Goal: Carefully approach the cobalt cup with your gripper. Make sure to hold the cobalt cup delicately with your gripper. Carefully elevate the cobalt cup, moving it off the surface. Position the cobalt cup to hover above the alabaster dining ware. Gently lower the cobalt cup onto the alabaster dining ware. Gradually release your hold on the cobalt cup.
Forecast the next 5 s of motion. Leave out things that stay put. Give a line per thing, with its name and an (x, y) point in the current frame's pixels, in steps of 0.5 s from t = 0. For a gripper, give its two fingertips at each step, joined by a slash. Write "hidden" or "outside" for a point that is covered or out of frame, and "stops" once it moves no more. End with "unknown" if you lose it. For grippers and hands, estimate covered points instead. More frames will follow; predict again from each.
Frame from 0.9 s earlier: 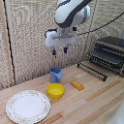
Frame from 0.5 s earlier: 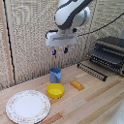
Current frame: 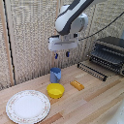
blue cup: (56, 75) (56, 75) (56, 75) (56, 75) (56, 75) (56, 74) (55, 64) (46, 61) (37, 63) (31, 75) (25, 87)
gripper: (67, 56)/(57, 57) (67, 63)/(58, 64) (67, 69)/(58, 71) (68, 74)/(58, 75) (65, 75)/(61, 75) (62, 73)/(62, 73) (62, 63)/(61, 63) (54, 57)/(54, 57) (42, 60)/(42, 60) (33, 72)/(32, 72) (31, 84)/(30, 84)

